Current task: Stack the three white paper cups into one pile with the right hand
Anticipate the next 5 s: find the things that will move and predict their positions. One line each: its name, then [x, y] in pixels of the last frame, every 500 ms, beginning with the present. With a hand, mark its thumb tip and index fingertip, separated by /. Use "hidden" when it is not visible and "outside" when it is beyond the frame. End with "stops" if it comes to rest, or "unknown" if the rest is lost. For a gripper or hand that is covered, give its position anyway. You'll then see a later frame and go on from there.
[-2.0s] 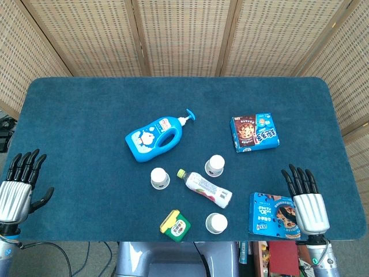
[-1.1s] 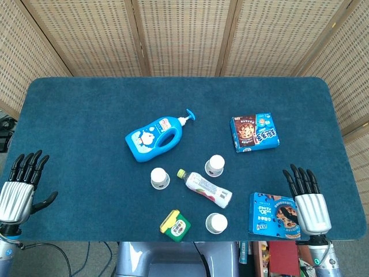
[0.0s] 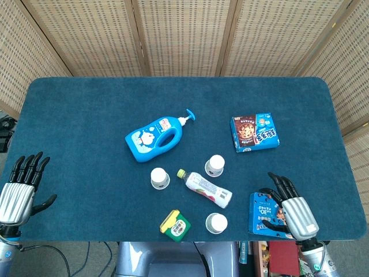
white paper cup: [216, 223] [216, 223] [216, 223] [216, 223] [216, 223] [216, 223] [216, 223] [217, 224] [219, 211] [220, 192] [216, 174]
right robot hand: [263, 220]/[259, 190] [246, 227]/[239, 199] [232, 229]/[223, 203] [223, 232]/[212, 207] [221, 233]/[211, 209] [222, 234]/[213, 210] [221, 234]/[213, 211] [223, 234]/[217, 214] [224, 222]/[219, 201] [224, 203]/[220, 183] [223, 186]/[217, 165]

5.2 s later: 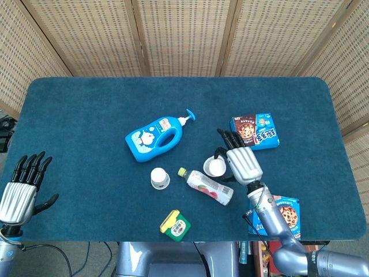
white paper cup: [214, 167] [219, 160] [221, 160] [219, 163] stops
left robot hand: [58, 194]/[52, 158] [59, 194]/[54, 157] [60, 194]/[55, 157] [60, 194]/[55, 157] [60, 194]/[55, 157] [60, 194]/[55, 157] [62, 194]/[57, 157] stops
right robot hand: [222, 179]/[216, 158] [224, 170]/[221, 150] [226, 169]/[223, 150] [218, 173]/[214, 152] [204, 178]/[197, 152] [185, 179]/[175, 149] [173, 181]/[164, 151] [166, 185]/[158, 159] [166, 187]/[158, 166] [164, 188]/[158, 171] [164, 186]/[159, 169]

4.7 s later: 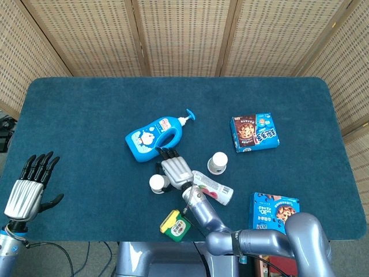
white paper cup: [159, 184] [162, 178] [170, 164] [190, 148] [203, 151] [214, 153] [219, 153] [225, 154] [222, 158] [222, 158] [219, 161]
right robot hand: [163, 189]/[157, 173] [165, 184]/[160, 167] [172, 171]/[168, 153] [192, 155]/[191, 137] [204, 158]/[204, 140] [214, 160]/[215, 142] [220, 161]/[221, 143] [225, 162]/[227, 144] [224, 165]/[227, 147] [225, 166]/[227, 147] [230, 171]/[229, 144]

